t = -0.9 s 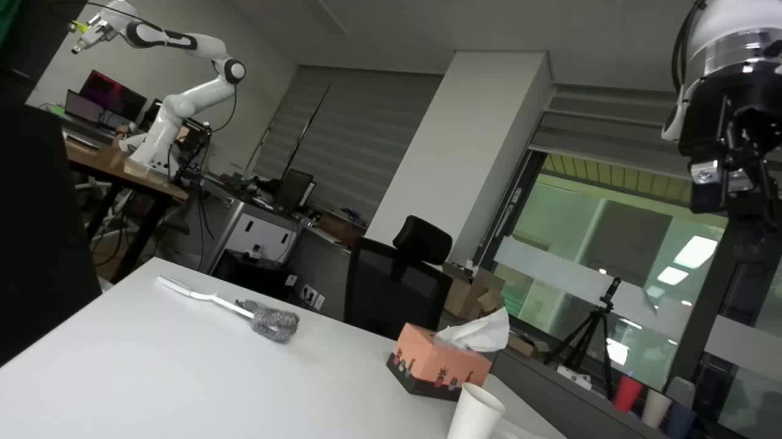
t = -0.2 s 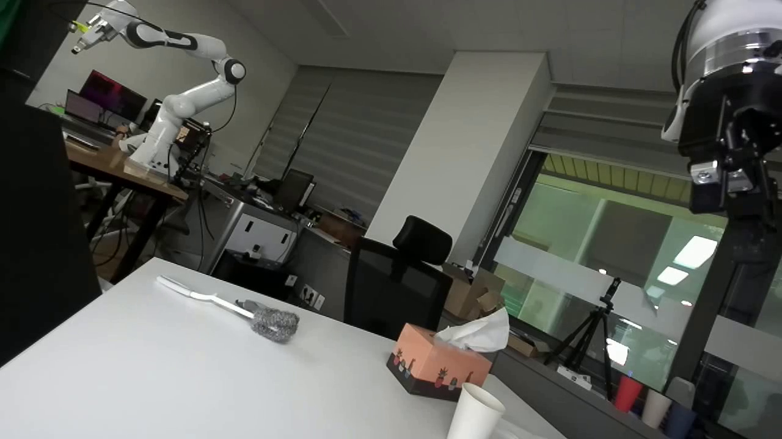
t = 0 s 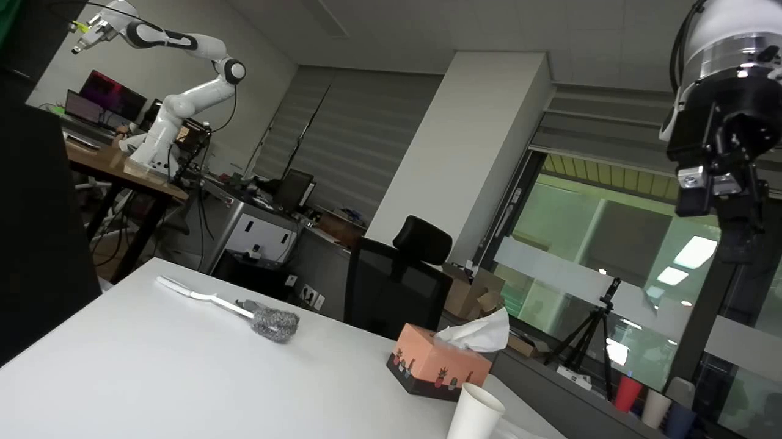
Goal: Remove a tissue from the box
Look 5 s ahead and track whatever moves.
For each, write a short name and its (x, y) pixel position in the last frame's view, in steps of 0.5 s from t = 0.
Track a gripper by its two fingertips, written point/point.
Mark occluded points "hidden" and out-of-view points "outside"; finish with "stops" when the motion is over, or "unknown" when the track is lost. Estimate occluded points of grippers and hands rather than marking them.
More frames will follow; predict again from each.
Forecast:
gripper: (732, 258)/(696, 214) (648, 272)/(605, 247) (620, 279)/(578, 259) (620, 278)/(578, 259) (597, 281)/(557, 262) (553, 281)/(518, 265) (542, 281)/(509, 267) (542, 281)/(509, 267) (531, 290)/(499, 277) (518, 297)/(486, 283) (516, 316)/(485, 303)

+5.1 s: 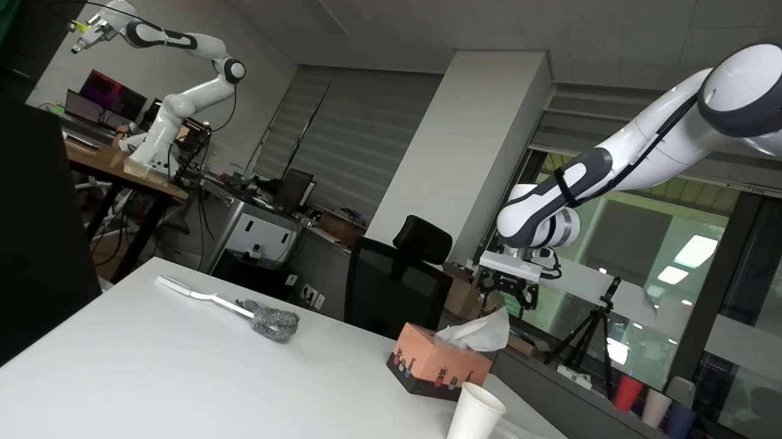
white tissue: (480, 333) (480, 333) (480, 334) (482, 334) (508, 331) (533, 328) (556, 335) (568, 368) (581, 402) (563, 412) (540, 409)
gripper: (518, 319)/(486, 307) (514, 326)/(489, 317) (501, 322)/(493, 319) (496, 315)/(496, 315) (507, 276)/(507, 276) (541, 255)/(541, 255) (576, 309)/(576, 309) (597, 362)/(597, 362) (604, 376)/(604, 377) (579, 377)/(579, 378) (563, 367)/(549, 372)

